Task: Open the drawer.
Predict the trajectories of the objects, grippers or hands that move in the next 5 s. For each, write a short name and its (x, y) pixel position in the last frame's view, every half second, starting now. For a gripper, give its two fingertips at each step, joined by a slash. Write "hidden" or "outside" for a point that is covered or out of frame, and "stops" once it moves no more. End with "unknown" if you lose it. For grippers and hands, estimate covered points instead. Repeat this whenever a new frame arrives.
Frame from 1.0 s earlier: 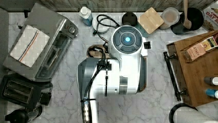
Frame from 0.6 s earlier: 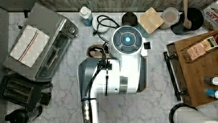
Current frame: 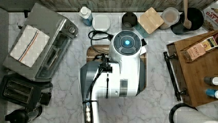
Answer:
wooden drawer with black handle: (197, 69) (197, 69) (197, 69) (197, 69) (197, 69) (197, 69) (197, 69) (197, 69) (197, 69) (196, 70) (191, 71)
gripper: (128, 65)/(110, 61) (139, 69)/(122, 71) (162, 66)/(145, 69) (180, 72)/(162, 75) (183, 70)/(167, 75) (179, 69)/(164, 74) (178, 69)/(163, 74) (178, 69)/(164, 73) (176, 72)/(162, 76) (174, 74)/(161, 79) (171, 75)/(157, 79)

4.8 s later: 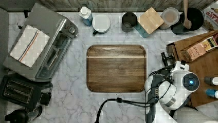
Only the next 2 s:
wooden drawer with black handle: (194, 70) (187, 72) (171, 76) (167, 78) (165, 78)
gripper: (173, 74)/(160, 79) (164, 76)/(150, 79) (145, 81)/(131, 84) (139, 82)/(126, 83) (139, 82)/(125, 84)

